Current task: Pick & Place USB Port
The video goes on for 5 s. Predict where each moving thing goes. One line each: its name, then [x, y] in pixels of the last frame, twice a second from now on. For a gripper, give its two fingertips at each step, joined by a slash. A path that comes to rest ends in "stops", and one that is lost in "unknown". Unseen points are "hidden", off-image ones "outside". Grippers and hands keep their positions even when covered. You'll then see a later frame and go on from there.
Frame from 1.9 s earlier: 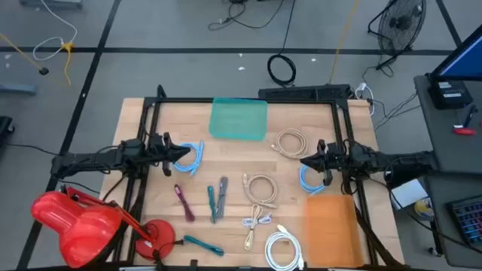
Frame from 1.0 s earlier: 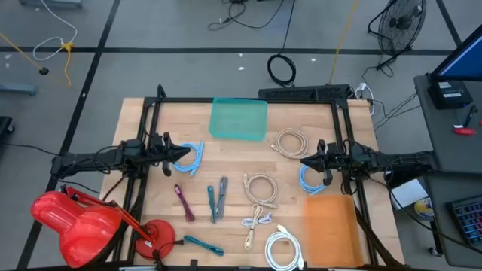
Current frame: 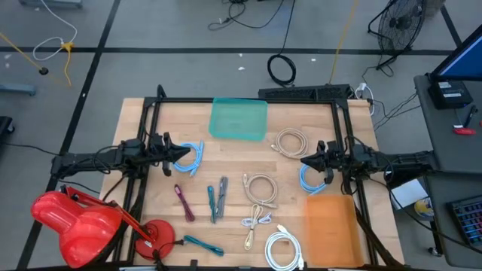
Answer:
robot's left gripper: [191, 150]/[191, 151] [191, 150]/[191, 151] [191, 150]/[191, 151] [172, 118]/[171, 118] [151, 111]/[150, 112] [174, 126]/[173, 127] [186, 129]/[185, 129] [188, 130]/[188, 131] [191, 134]/[190, 134] stops
robot's right gripper: [300, 162]/[300, 162] [304, 156]/[304, 156] [306, 144]/[306, 144] [316, 127]/[316, 127] [352, 115]/[351, 114] [318, 127]/[312, 117] [283, 151]/[285, 142] [292, 162]/[296, 153] [289, 164]/[291, 154] [289, 159]/[292, 150] [288, 158]/[291, 149]

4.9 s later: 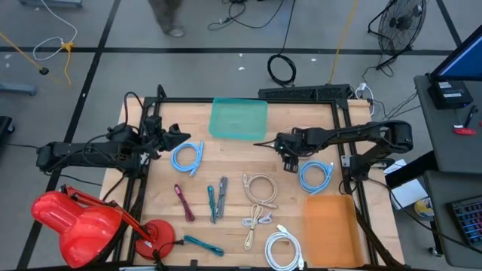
beige coiled cable: [291, 144] [293, 145] [294, 141] [276, 117] [254, 106] [251, 119] [252, 121] stops
robot's left gripper: [191, 137]/[191, 137] [191, 137]/[191, 137] [192, 137]/[191, 137] [194, 136]/[193, 137] [194, 138]/[193, 138] [193, 142]/[193, 142] [193, 142]/[193, 142] [194, 142]/[194, 143] [196, 138]/[195, 139] [197, 141]/[197, 141] [194, 178]/[194, 178]
robot's right gripper: [287, 157]/[289, 148] [294, 163]/[298, 155] [296, 157]/[297, 156] [267, 118]/[268, 117] [240, 123]/[240, 122] [246, 133]/[247, 132] [251, 131]/[252, 127] [252, 133]/[254, 126] [249, 157]/[250, 150] [254, 186]/[255, 178] [257, 197]/[259, 189]

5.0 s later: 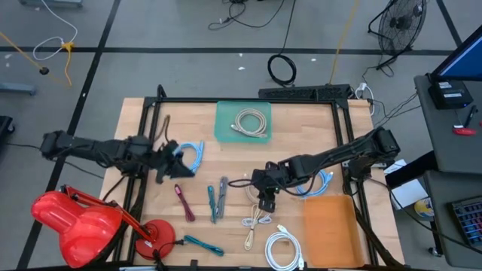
maroon bundled cable: [185, 203] [185, 203] [185, 203] [185, 203] [185, 203] [186, 203] [190, 199] [198, 183] [211, 164] [223, 160] [225, 157]
robot's left gripper: [194, 178]/[194, 178] [190, 205]/[190, 205] [177, 206]/[177, 206] [183, 202]/[183, 202] [179, 207]/[186, 206] [183, 208]/[193, 206] [185, 208]/[188, 207] [199, 189]/[200, 189] [220, 168]/[220, 168] [227, 168]/[227, 169] [229, 165]/[229, 165]
robot's right gripper: [257, 197]/[259, 189] [260, 193]/[262, 185] [266, 186]/[269, 179] [270, 182]/[273, 175] [271, 177]/[273, 169] [272, 177]/[273, 169] [272, 178]/[274, 170] [264, 183]/[265, 175] [237, 170]/[237, 163] [228, 154]/[229, 149] [226, 151]/[229, 144]

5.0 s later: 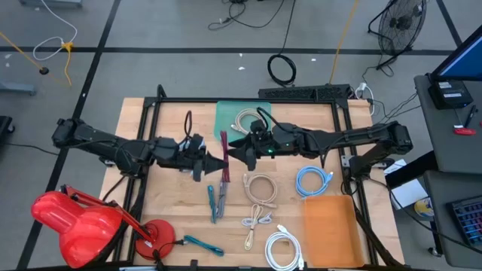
maroon bundled cable: [225, 157] [226, 154] [226, 154] [252, 168] [284, 188] [316, 220] [318, 229] stops
robot's left gripper: [229, 165]/[229, 165] [230, 161]/[230, 161] [230, 161]/[230, 161] [222, 167]/[222, 170] [208, 155]/[208, 156] [208, 157]/[208, 158] [206, 167]/[206, 168] [204, 174]/[203, 176] stops
robot's right gripper: [226, 151]/[229, 144] [226, 149]/[228, 145] [222, 150]/[224, 147] [227, 156]/[227, 155] [283, 186]/[284, 185] [312, 216]/[313, 216] [312, 216]/[313, 216] [321, 219]/[322, 219] [319, 218]/[320, 218] [316, 220]/[317, 220] [315, 221]/[321, 220]

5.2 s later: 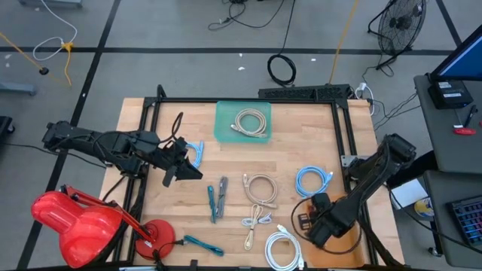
teal bundled cable: [204, 245] [204, 245] [204, 245] [204, 245] [204, 245] [204, 245] [204, 245] [204, 245] [204, 245] [208, 233] [222, 187]
robot's left gripper: [203, 176]/[202, 178] [203, 176]/[202, 178] [205, 173]/[204, 174] [203, 197]/[202, 198] [192, 222]/[191, 225] [200, 227]/[198, 229] [201, 232]/[198, 236] [198, 239]/[193, 246] [199, 238]/[195, 245] [199, 233]/[198, 234] [206, 189]/[206, 189]
robot's right gripper: [317, 218]/[322, 217] [296, 188]/[299, 188] [260, 167]/[262, 165] [251, 165]/[252, 163] [252, 168]/[253, 165] [253, 169]/[254, 167] [253, 170]/[255, 168] [254, 171]/[255, 169] [254, 169]/[256, 167] [254, 169]/[256, 167] [252, 159]/[253, 157]

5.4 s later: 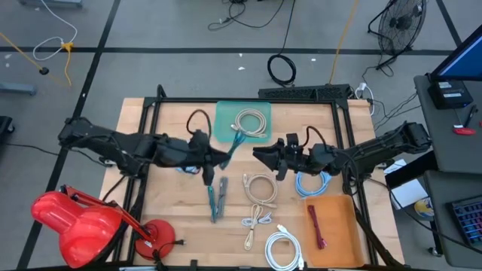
teal bundled cable: [233, 150] [240, 148] [247, 147] [252, 146] [251, 148] [260, 167] [298, 224] [328, 226] [331, 221] [326, 223] [321, 224]
robot's left gripper: [231, 156]/[232, 156] [250, 157]/[250, 157] [250, 155]/[250, 155] [250, 153]/[251, 156] [248, 155]/[248, 159] [228, 137]/[228, 142] [221, 137]/[222, 142] stops
robot's right gripper: [254, 151]/[254, 148] [254, 149]/[254, 145] [254, 146]/[255, 142] [254, 141]/[254, 140] [253, 144]/[253, 144] [257, 162]/[257, 162] [300, 222]/[300, 222] [329, 222]/[329, 222] [330, 219]/[330, 219] [321, 224]/[321, 224] [316, 220]/[316, 220]

